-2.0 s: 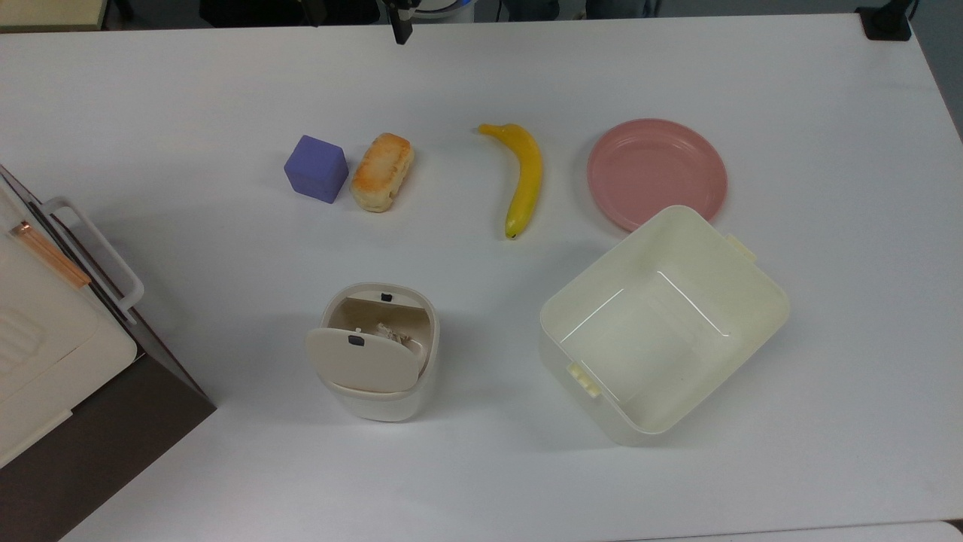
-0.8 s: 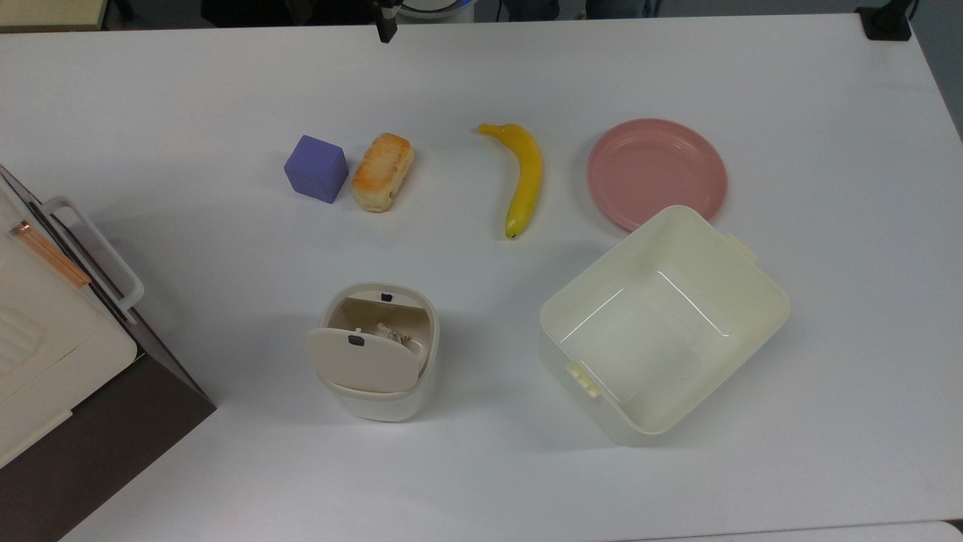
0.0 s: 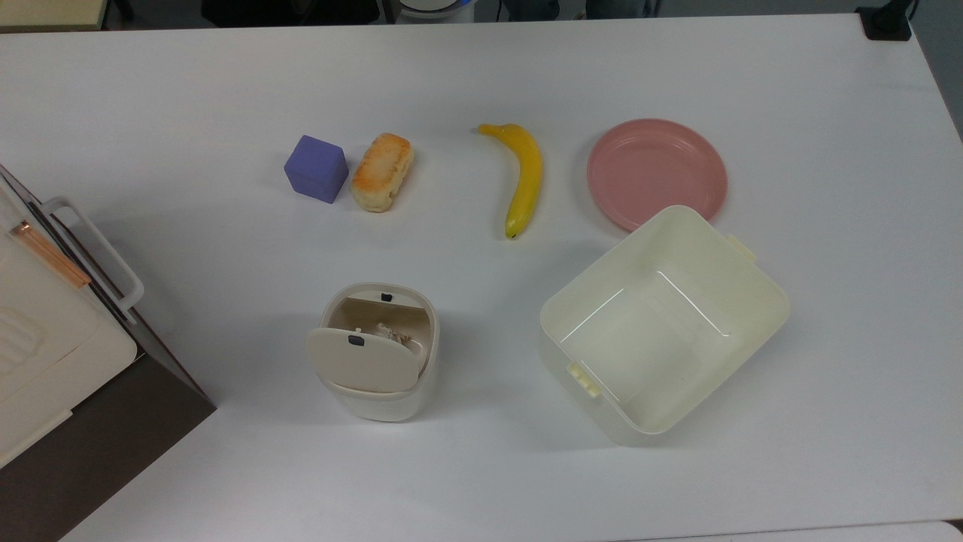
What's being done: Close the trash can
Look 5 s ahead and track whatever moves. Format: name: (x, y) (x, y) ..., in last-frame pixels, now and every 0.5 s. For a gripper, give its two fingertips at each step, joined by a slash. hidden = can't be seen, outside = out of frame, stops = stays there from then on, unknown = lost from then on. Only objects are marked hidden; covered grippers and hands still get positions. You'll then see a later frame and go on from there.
gripper: (307, 11)/(390, 21) (304, 5)/(388, 17) (309, 6)/(393, 16) (310, 10)/(389, 20) (361, 119)/(375, 121) (351, 262)/(352, 262) (341, 298)/(342, 298) (337, 345)/(338, 345) (333, 358)/(334, 359) (338, 365)/(339, 365) (350, 363)/(351, 363)

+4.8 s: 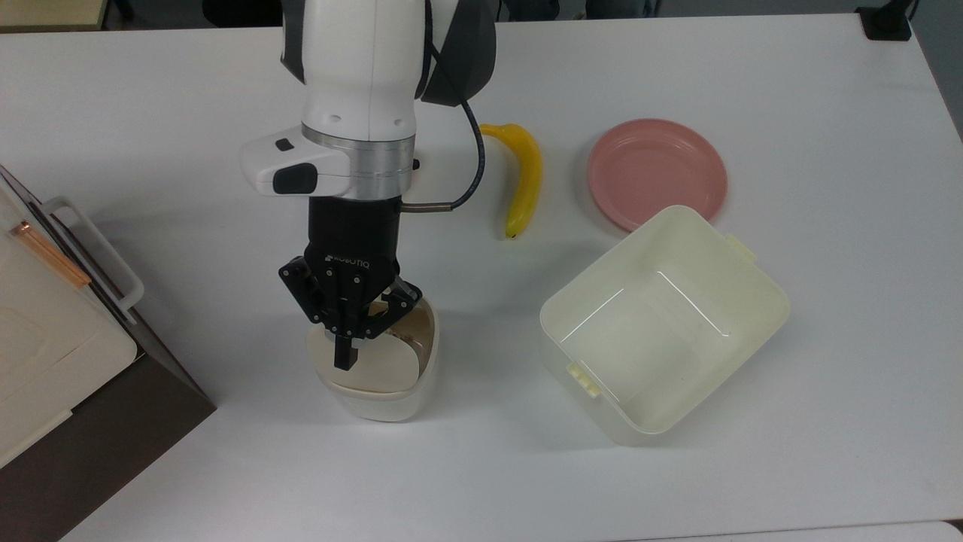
gripper: (344, 366)/(345, 366) (361, 350)/(362, 350) (370, 344)/(371, 344) (375, 341)/(375, 341) (377, 333)/(378, 333) (375, 327)/(376, 327) (369, 325)/(370, 325) (336, 262)/(337, 263) (365, 42)/(366, 42) outside outside/(421, 1)

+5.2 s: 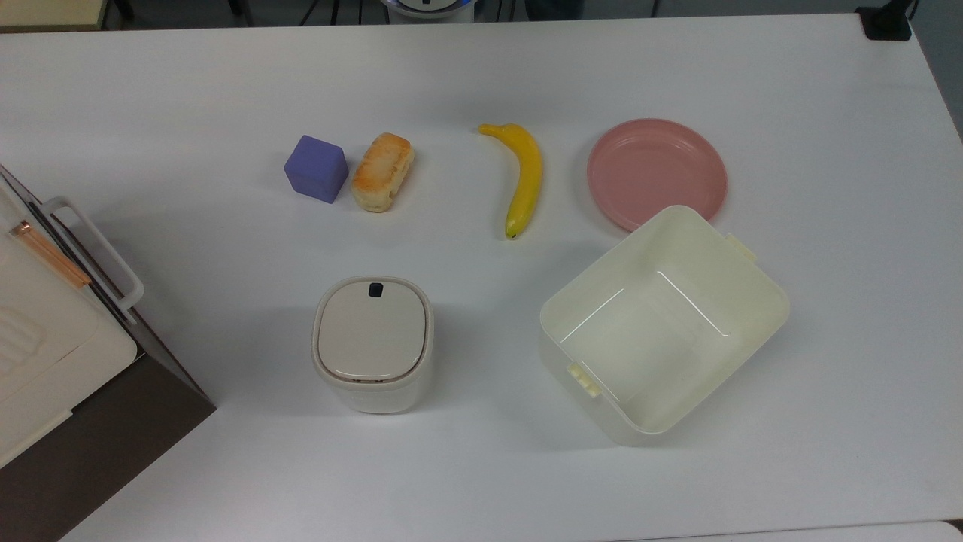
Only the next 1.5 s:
gripper: outside/(422, 1) outside/(420, 3) outside outside

